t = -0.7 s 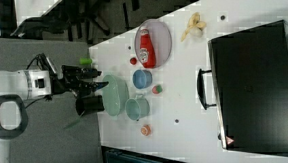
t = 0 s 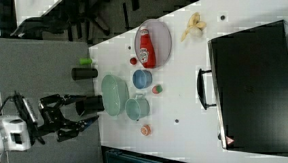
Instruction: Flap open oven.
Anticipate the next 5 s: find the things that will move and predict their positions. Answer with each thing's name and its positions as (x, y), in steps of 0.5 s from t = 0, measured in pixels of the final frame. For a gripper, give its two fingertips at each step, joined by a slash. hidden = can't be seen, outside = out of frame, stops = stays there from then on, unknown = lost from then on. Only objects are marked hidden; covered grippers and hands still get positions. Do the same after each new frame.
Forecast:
oven door with black handle: (213, 89) (213, 89) (213, 89) (213, 89) (213, 89) (213, 89) (213, 89) (212, 89) (209, 88) (205, 88) (204, 87)
black robot gripper: (99, 117)/(87, 97) (109, 113)/(103, 103) (126, 107)/(123, 103) (161, 99)/(157, 96) (191, 95)/(186, 93) (210, 93)/(206, 92) (214, 92)/(211, 91) (213, 92)/(210, 91) (205, 90)/(202, 89) (197, 89)/(194, 88) (192, 88)/(189, 87)

